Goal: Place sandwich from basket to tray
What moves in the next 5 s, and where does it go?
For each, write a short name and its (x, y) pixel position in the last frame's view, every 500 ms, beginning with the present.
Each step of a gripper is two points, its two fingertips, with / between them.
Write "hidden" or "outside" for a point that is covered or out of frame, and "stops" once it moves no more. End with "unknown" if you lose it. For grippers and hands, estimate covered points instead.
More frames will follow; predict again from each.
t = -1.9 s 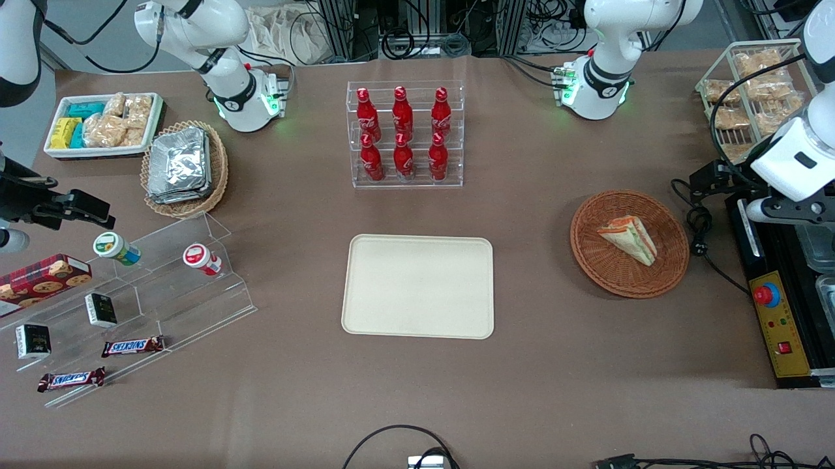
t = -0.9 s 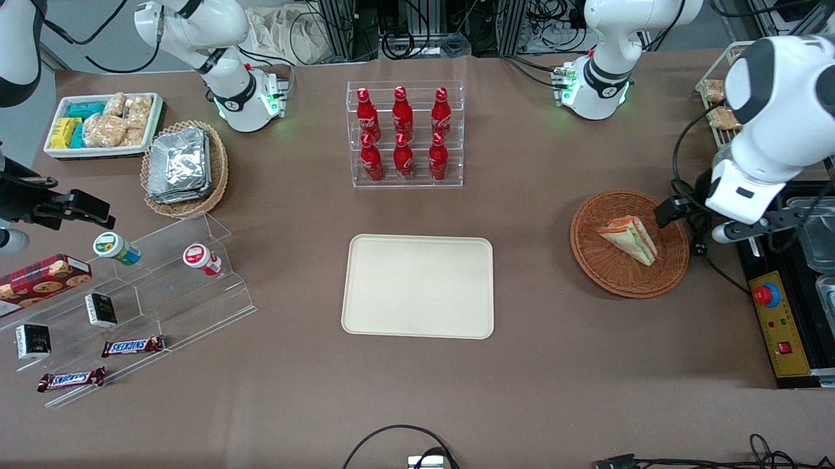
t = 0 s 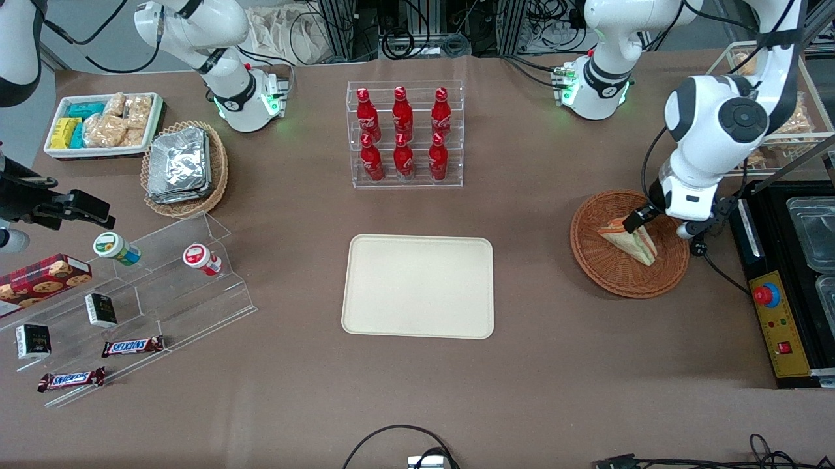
triangular sandwich: (630, 238) (630, 238) (630, 238) (630, 238) (630, 240) (627, 240) (625, 241) (595, 251) (535, 269) (495, 275) (469, 277)
gripper: (629, 230)/(658, 211) (618, 235)/(643, 216) (613, 242)/(637, 222) (612, 244)/(635, 225) (614, 241)/(628, 229) (617, 240)/(629, 230) (610, 234)/(625, 226) (580, 238)/(593, 234) (524, 252)/(536, 250) (483, 255)/(496, 256) (457, 256)/(469, 258)

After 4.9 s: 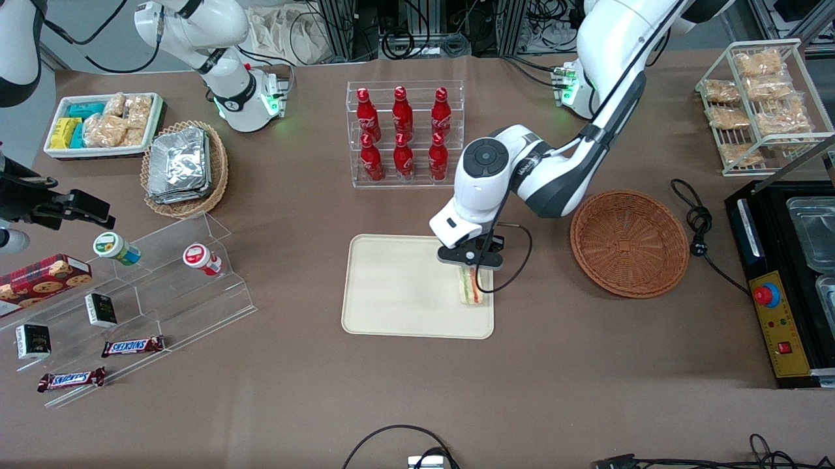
gripper: (463, 257)/(474, 259) (456, 256)/(467, 258) (458, 257)/(469, 259) (459, 261)/(470, 263) (457, 263)/(471, 266) (447, 264)/(481, 271) (461, 279)/(501, 280) (523, 291)/(568, 283) (563, 289)/(610, 276) (616, 275)/(667, 265) (673, 216)/(729, 213)

